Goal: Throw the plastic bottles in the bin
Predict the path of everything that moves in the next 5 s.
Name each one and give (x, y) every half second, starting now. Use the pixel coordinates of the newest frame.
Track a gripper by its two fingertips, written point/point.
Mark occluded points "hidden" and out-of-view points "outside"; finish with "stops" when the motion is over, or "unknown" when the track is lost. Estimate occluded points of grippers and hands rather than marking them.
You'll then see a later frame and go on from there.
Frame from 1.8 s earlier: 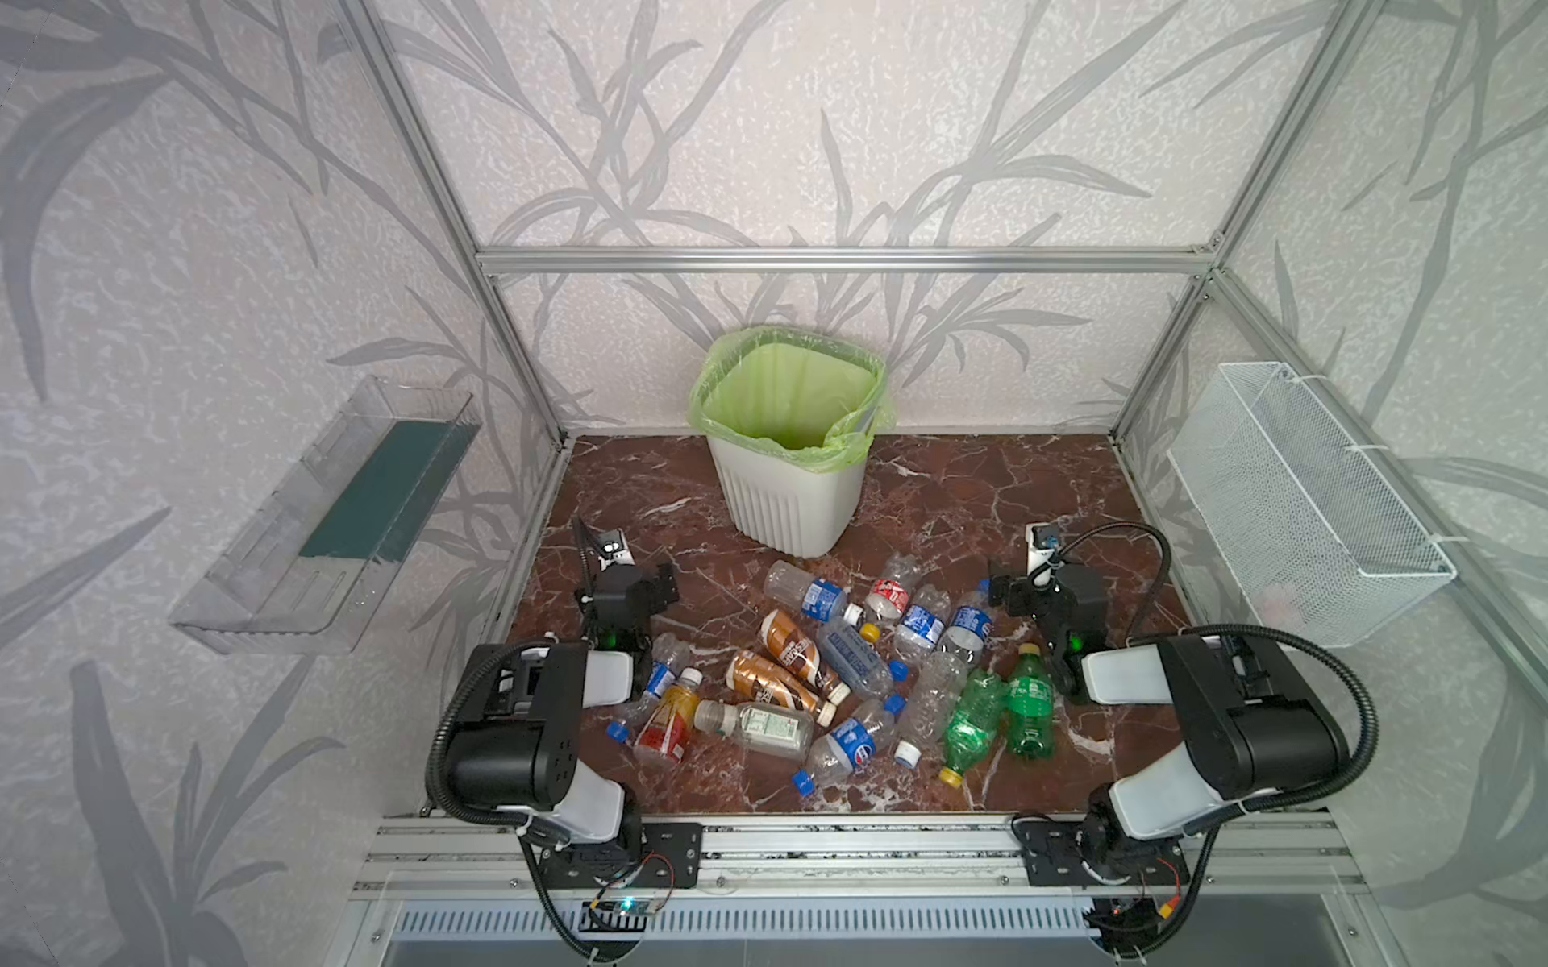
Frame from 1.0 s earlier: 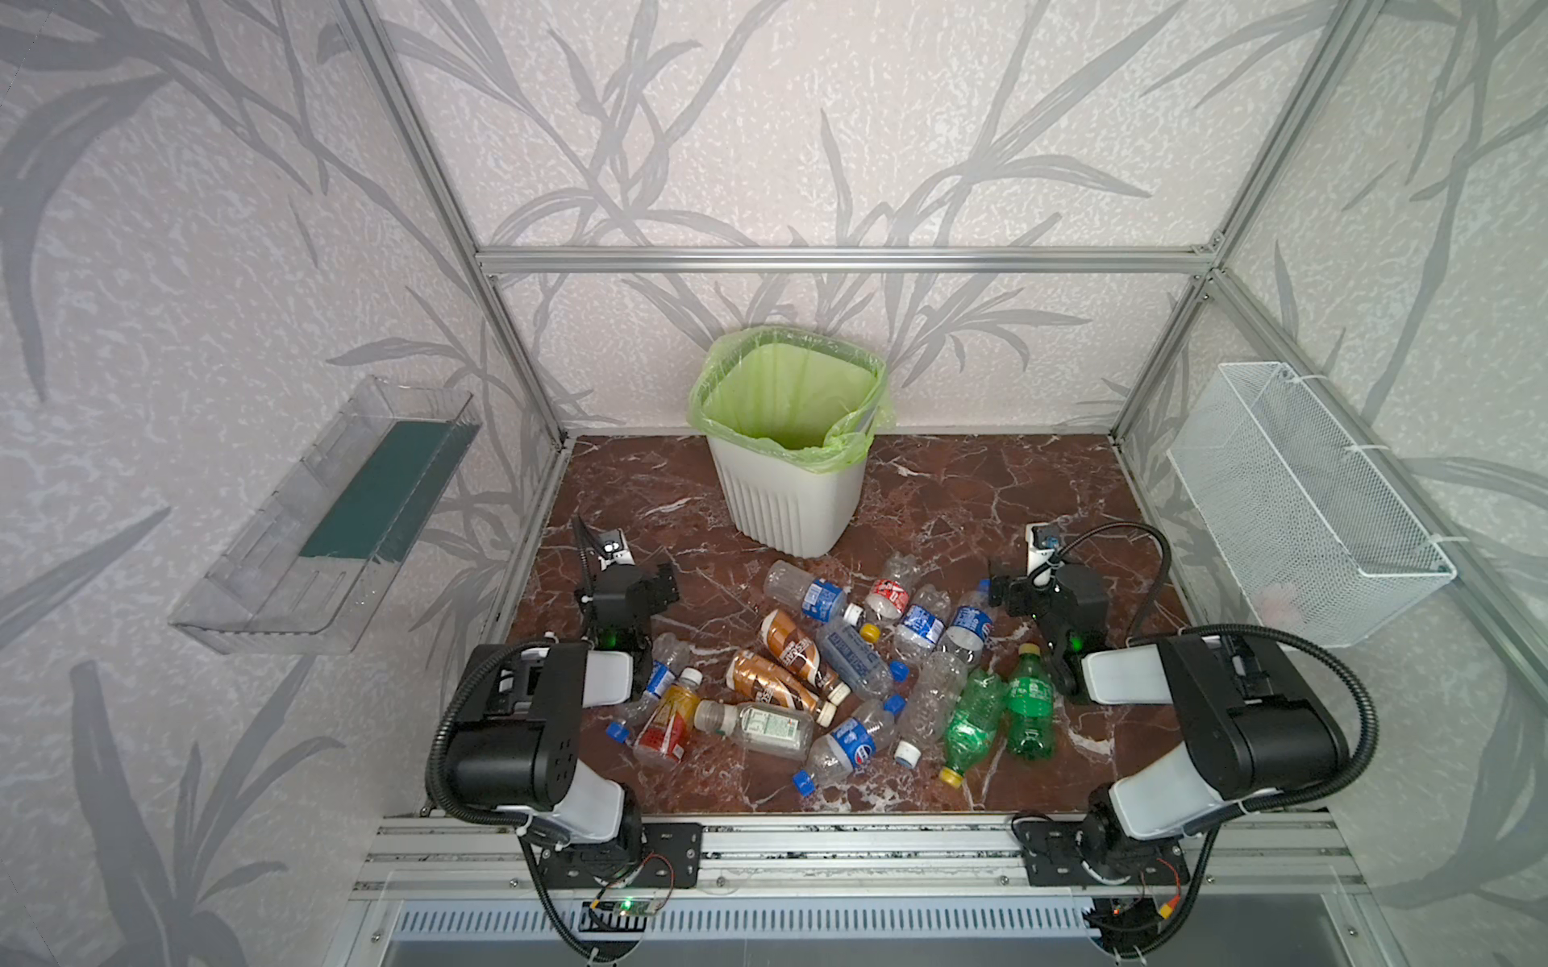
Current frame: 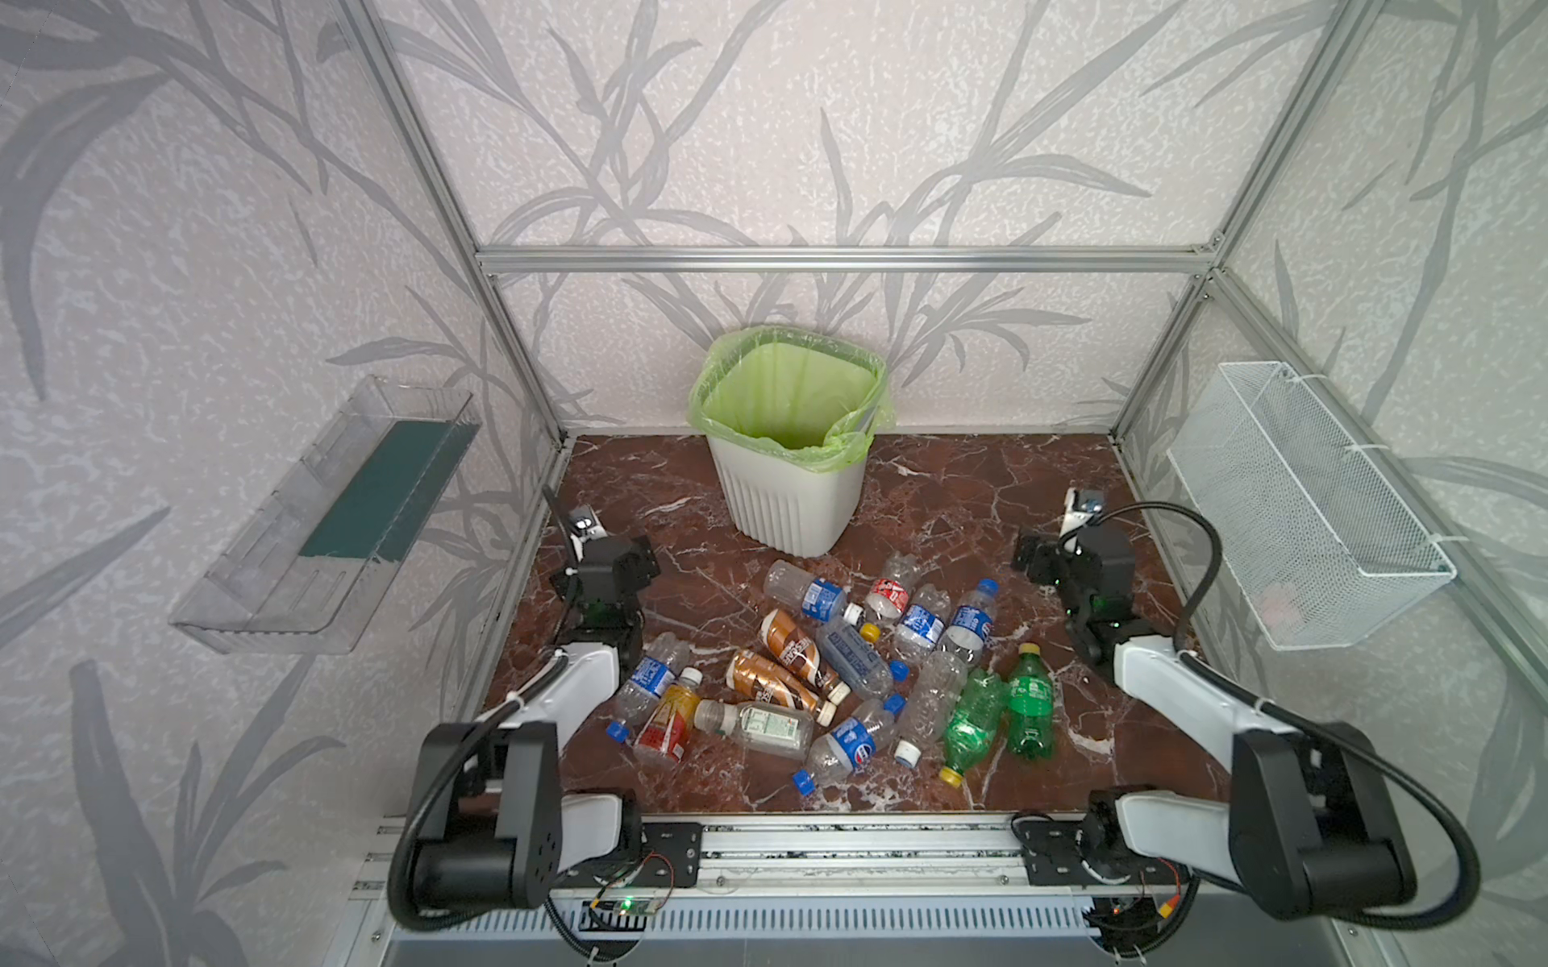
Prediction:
green soda bottle: (1030, 703) (1030, 703) (1030, 703) (1030, 703) (1034, 703) (1031, 676) (1013, 624) (885, 437) (785, 400) hidden hidden
robot's left gripper: (568, 560)/(628, 537) (578, 554)/(625, 524) (622, 637)/(667, 609) (631, 638)/(675, 611) (636, 639)/(681, 612) (639, 639)/(683, 613) (640, 639)/(685, 613) (640, 622)/(685, 595) (630, 613)/(677, 584) (629, 647)/(675, 616) (615, 680)/(674, 641)
robot's right gripper: (1022, 527)/(1082, 534) (1031, 541)/(1079, 565) (1024, 675)/(1079, 704) (1014, 691)/(1070, 720) (1010, 703)/(1056, 726) (1014, 699)/(1050, 715) (997, 630)/(1023, 642) (872, 356)/(902, 364) (929, 396)/(983, 404) (938, 604)/(982, 618) (925, 602)/(966, 616)

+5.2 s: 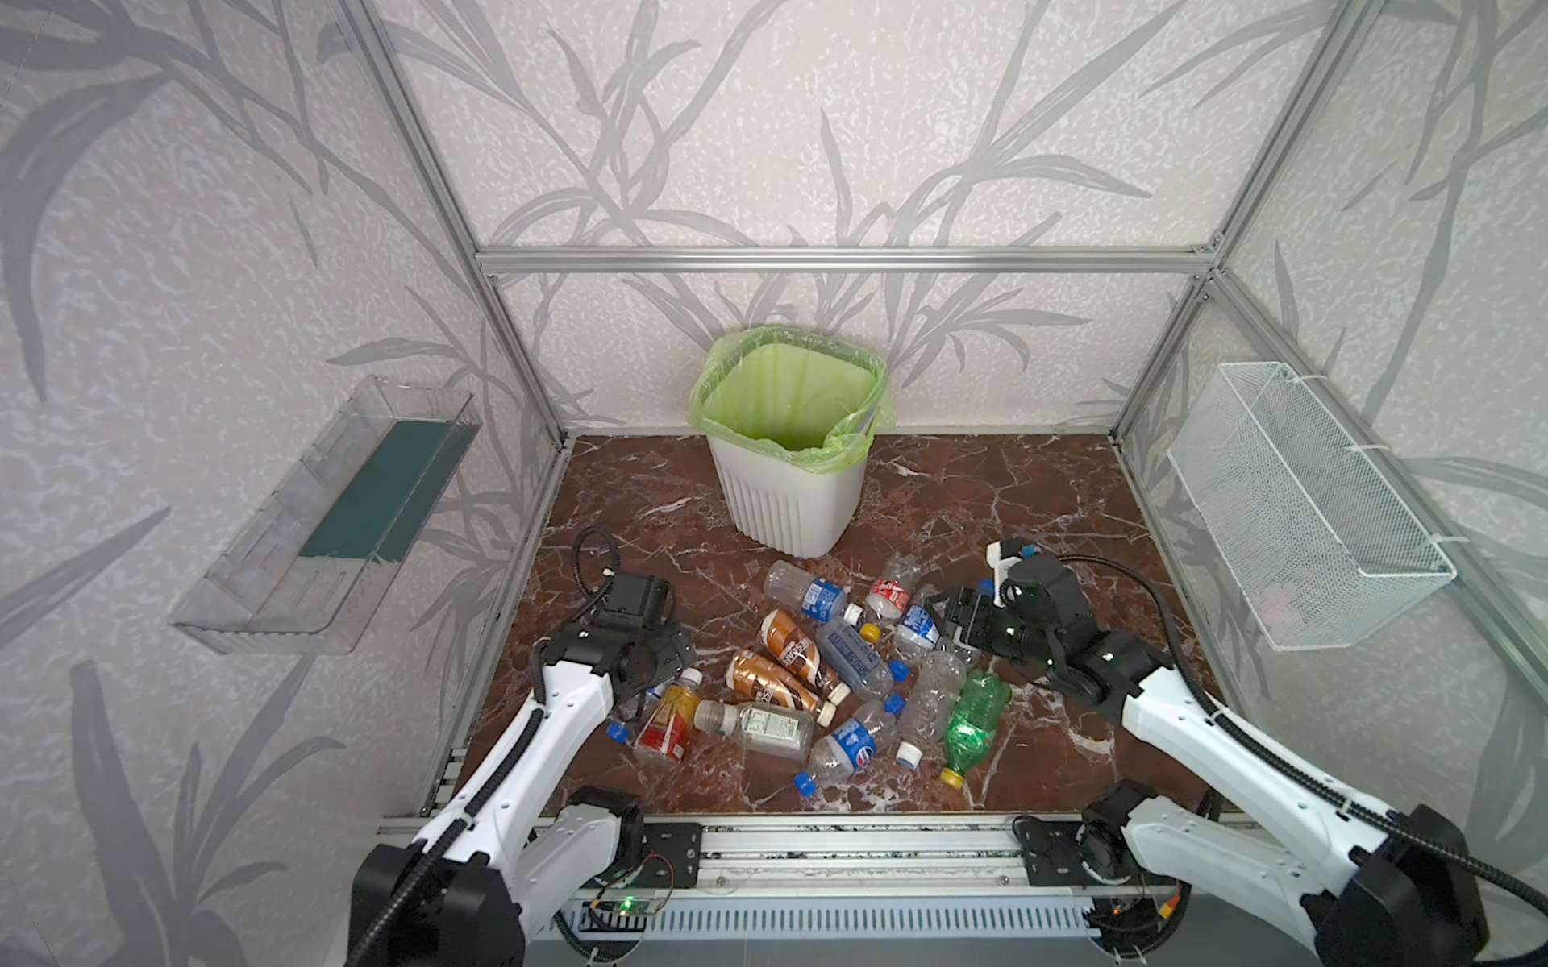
clear bottle with blue label: (648, 689) (651, 689) (655, 689) (663, 675) (658, 665) (700, 545) (742, 425) (801, 436) hidden hidden hidden
bottle with red and yellow label: (670, 723) (671, 723) (672, 723) (697, 720) (709, 711) stops
robot's left gripper: (617, 687)/(677, 651) (605, 703)/(665, 670) (615, 696)/(661, 670) (633, 690)/(666, 670) (639, 677)/(670, 656) (648, 653)/(679, 635) (670, 427)/(704, 416) (605, 453)/(669, 429) (638, 611)/(693, 586) (653, 626)/(703, 600) (658, 630)/(708, 605)
robot's right gripper: (925, 604)/(965, 619) (923, 605)/(964, 620) (925, 607)/(965, 623) (924, 608)/(964, 623) (921, 607)/(961, 622) (920, 606)/(959, 621) (927, 608)/(966, 623) (938, 600)/(981, 614) (947, 619)/(990, 633) (963, 643)/(1007, 661) (973, 685)/(1016, 707)

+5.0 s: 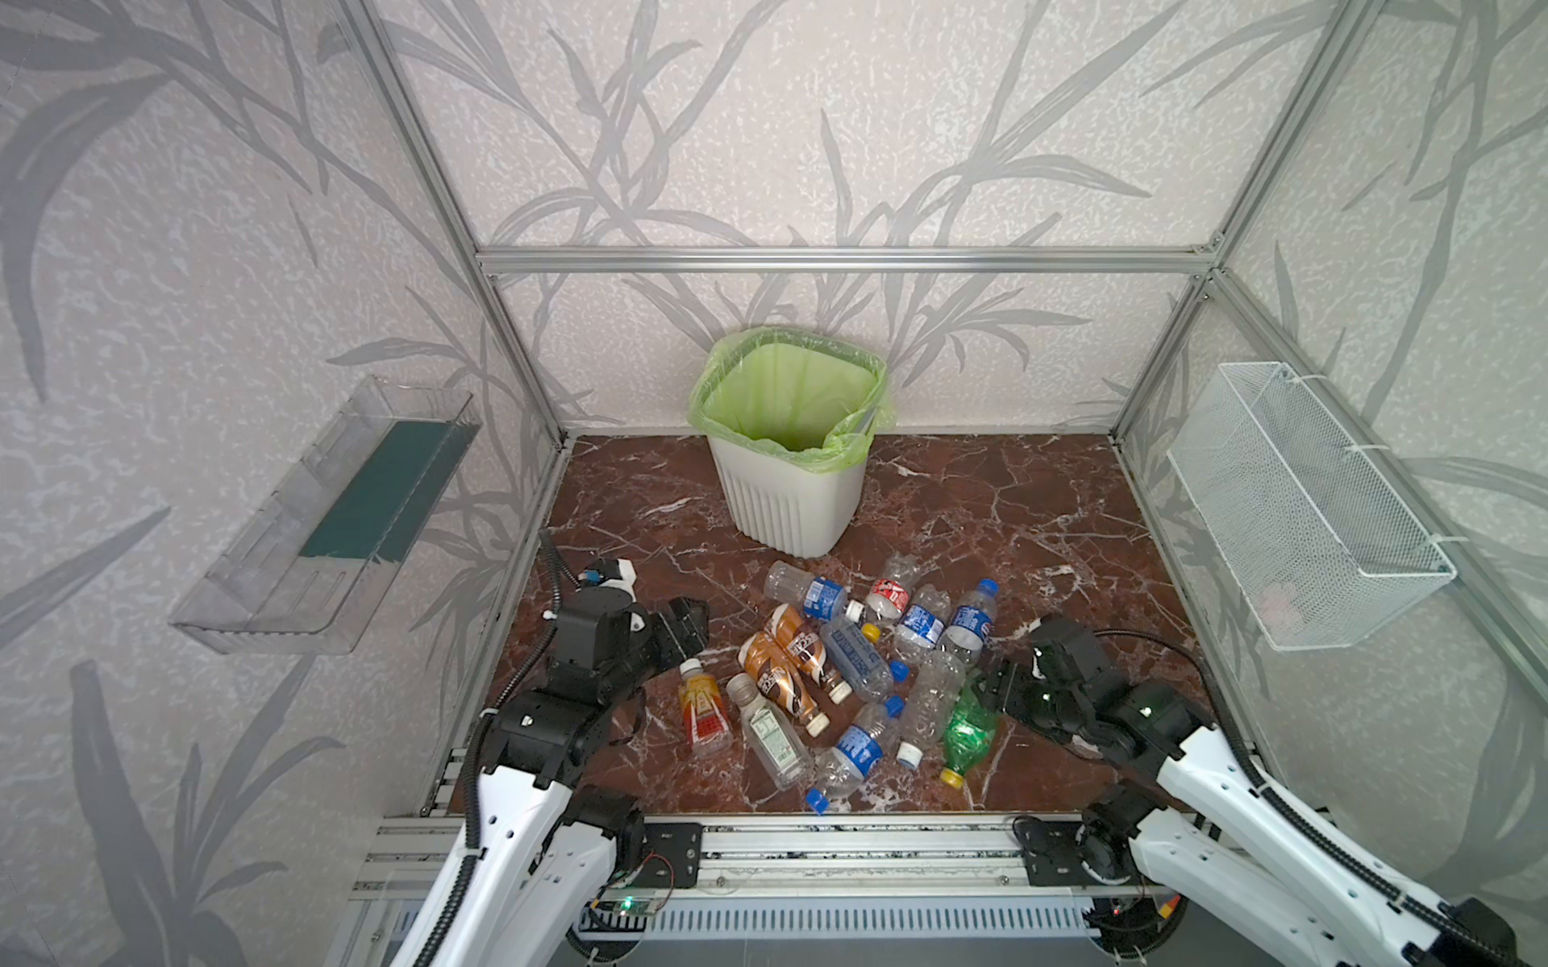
green soda bottle: (972, 723) (972, 723) (972, 723) (975, 725) (975, 708) (903, 601) (832, 493) hidden hidden hidden hidden
robot's left gripper: (658, 630)/(708, 605) (660, 630)/(708, 605) (659, 634)/(707, 608) (660, 634)/(707, 608) (661, 635)/(708, 609) (659, 629)/(707, 602) (654, 586)/(703, 559) (651, 610)/(700, 583) (666, 654)/(708, 626) (677, 698)/(720, 671) (676, 713)/(722, 686)
robot's right gripper: (973, 685)/(1016, 707) (964, 695)/(1006, 718) (958, 702)/(997, 723) (960, 703)/(989, 720) (964, 684)/(987, 699) (946, 608)/(962, 620) (904, 326)/(939, 351) (950, 538)/(990, 557) (947, 623)/(983, 646) stops

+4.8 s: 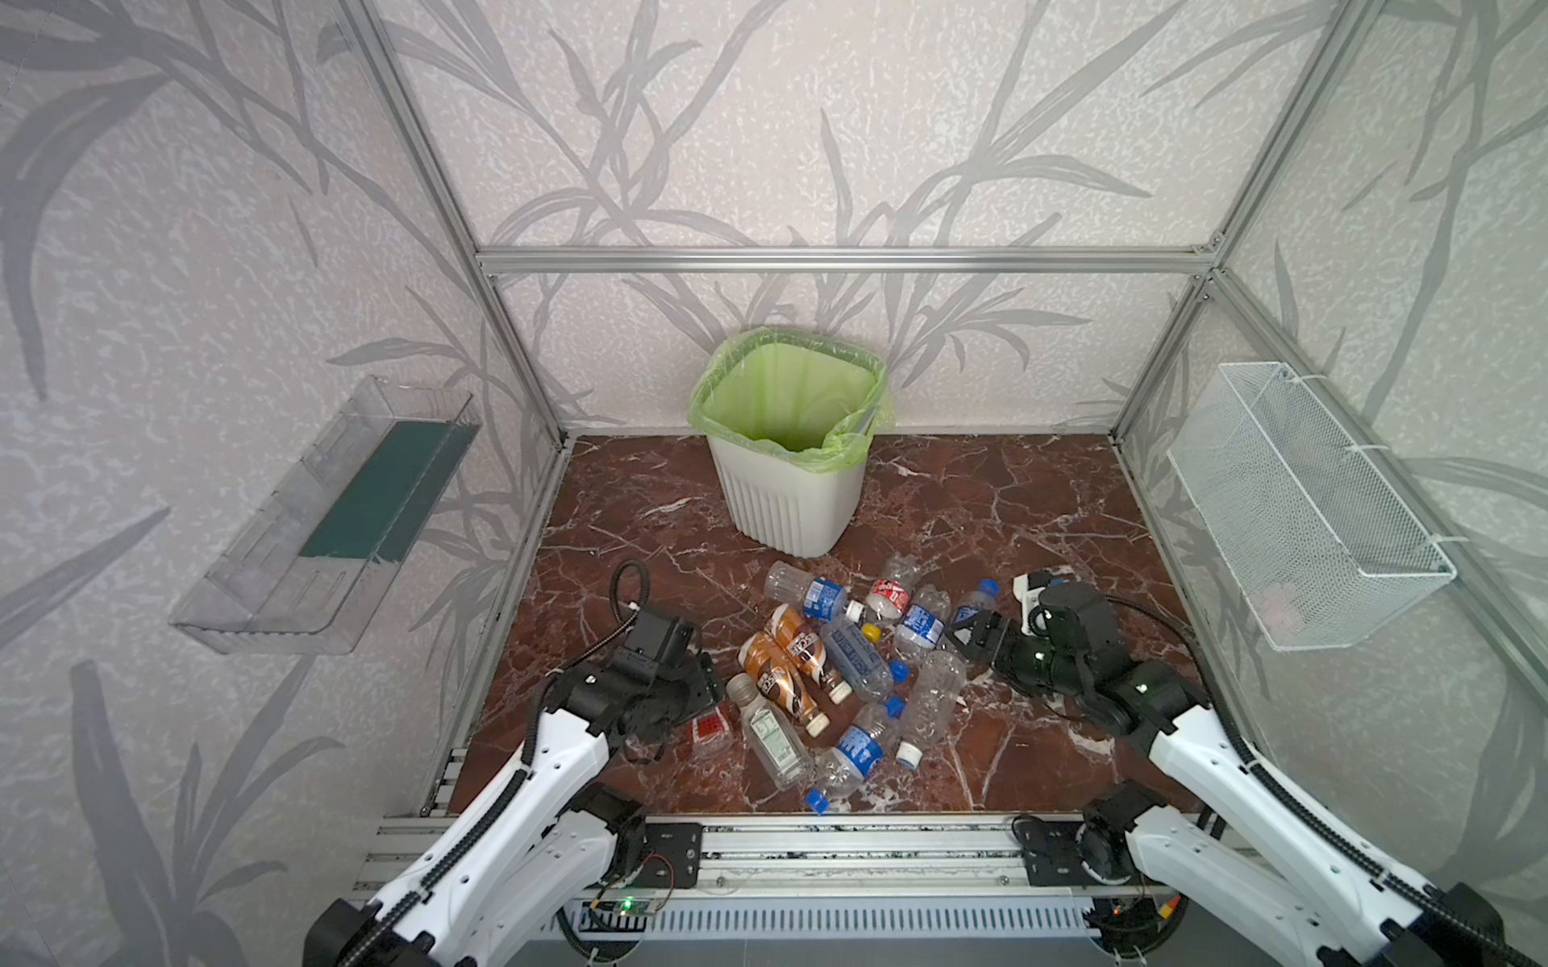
bottle with red and yellow label: (706, 711) (705, 711) (699, 708) (701, 706) (707, 669) (757, 370) hidden hidden hidden hidden hidden
robot's left gripper: (675, 710)/(721, 684) (678, 715)/(723, 688) (681, 731)/(722, 707) (687, 726)/(718, 706) (689, 689)/(717, 670) (728, 411)/(763, 389) (624, 468)/(693, 435) (657, 637)/(709, 606) (674, 653)/(720, 622) stops
robot's right gripper: (946, 631)/(981, 655) (945, 631)/(979, 655) (944, 630)/(976, 653) (941, 629)/(972, 651) (941, 629)/(972, 650) (940, 621)/(970, 642) (943, 611)/(975, 634) (944, 622)/(976, 645) (950, 635)/(982, 658) (937, 659)/(976, 685) (926, 676)/(966, 702)

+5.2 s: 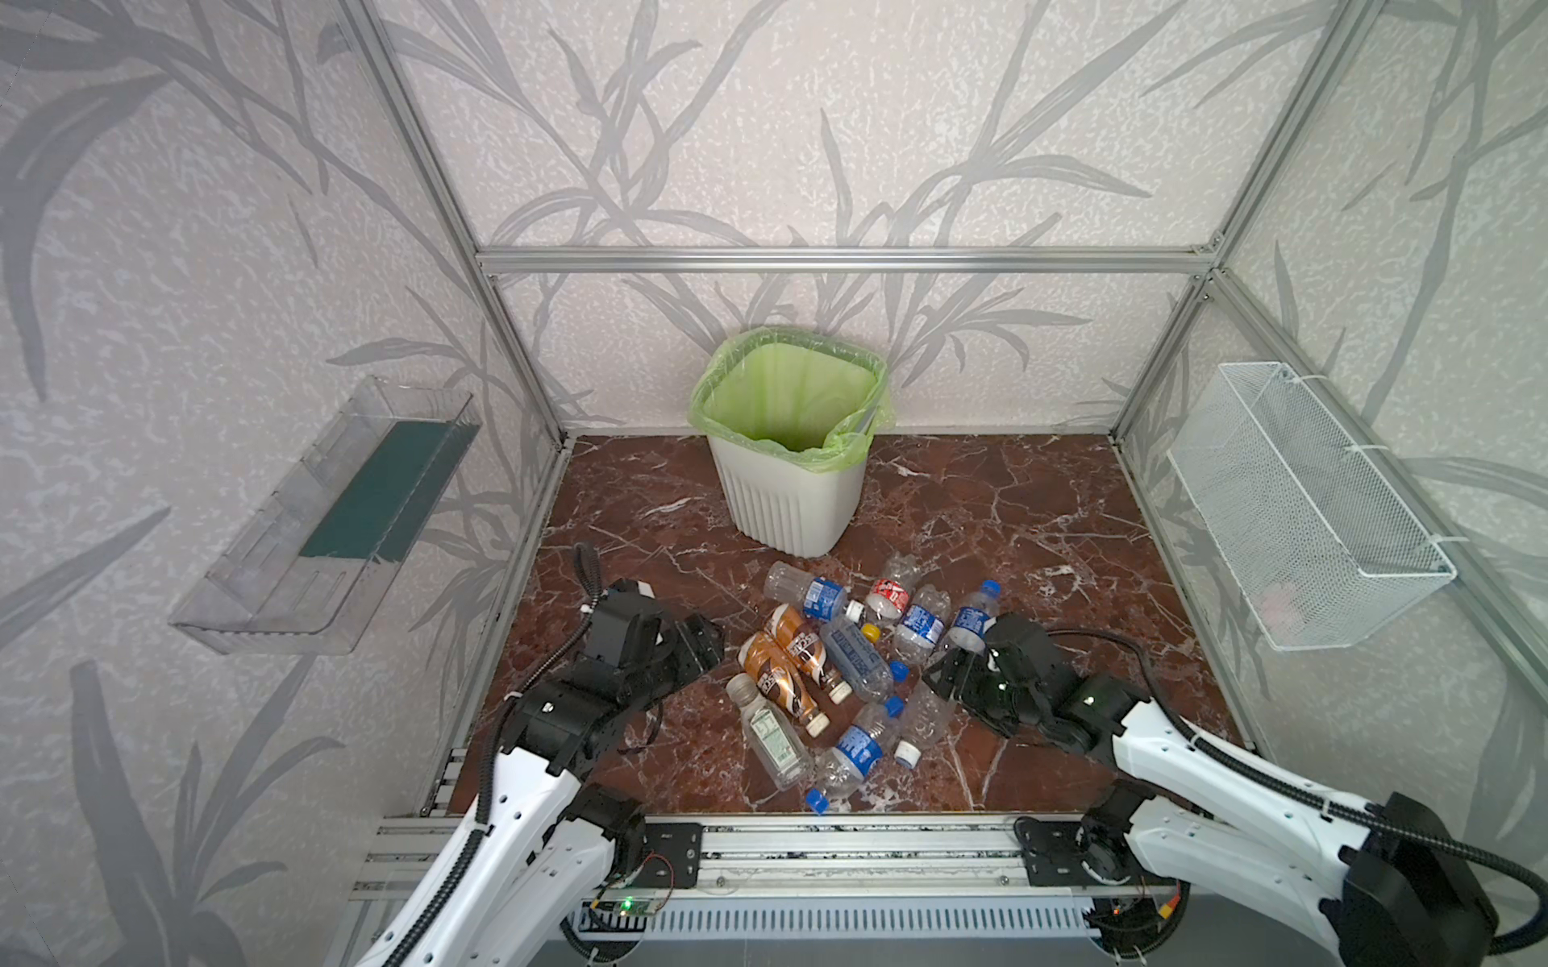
clear unlabelled bottle with white cap: (929, 706) (929, 706) (934, 706) (904, 566) (856, 377) hidden hidden hidden hidden hidden hidden
robot's left gripper: (676, 660)/(722, 630) (678, 660)/(723, 630) (678, 660)/(723, 630) (678, 660)/(724, 630) (672, 612)/(719, 581) (668, 653)/(714, 622) (680, 675)/(722, 646) (701, 704)/(741, 678) (729, 724)/(769, 698) (742, 744)/(787, 715) (748, 755)/(790, 732)
robot's right gripper: (923, 677)/(961, 703) (918, 679)/(951, 705) (925, 678)/(948, 696) (921, 594)/(940, 611) (872, 308)/(907, 348) (949, 551)/(987, 575) (950, 630)/(986, 655) stops

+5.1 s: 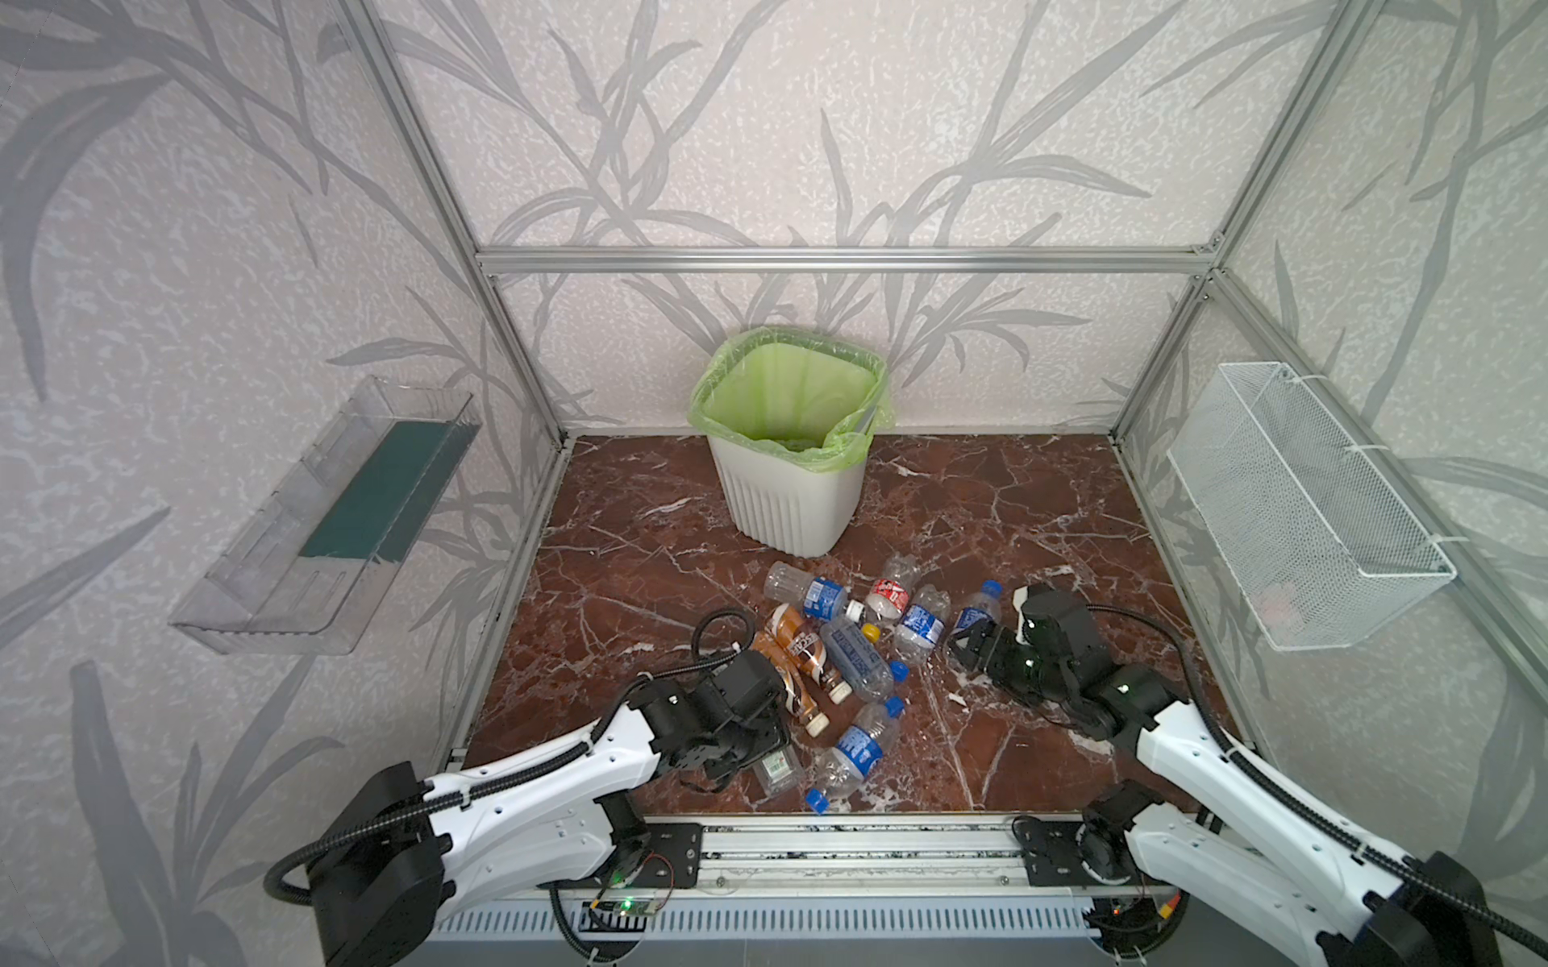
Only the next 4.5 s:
square bottle with pale label: (764, 742) (738, 741) (706, 742) (685, 746) (672, 737) (686, 610) (768, 359) hidden hidden hidden
brown coffee bottle: (786, 682) (777, 690) (764, 705) (755, 719) stops
robot's left gripper: (748, 754)/(787, 732) (721, 751)/(755, 730) (682, 763)/(724, 735) (677, 763)/(711, 740) (664, 758)/(696, 734) (667, 695)/(698, 670) (701, 348)/(758, 298) (633, 567)/(691, 527) (653, 627)/(704, 590) (664, 638)/(713, 603)
robot's right gripper: (949, 641)/(985, 666) (947, 640)/(983, 665) (947, 640)/(983, 665) (947, 640)/(983, 665) (947, 640)/(983, 665) (947, 640)/(983, 665) (956, 592)/(990, 618) (963, 612)/(998, 640) (972, 617)/(1009, 643) (974, 614)/(1014, 639)

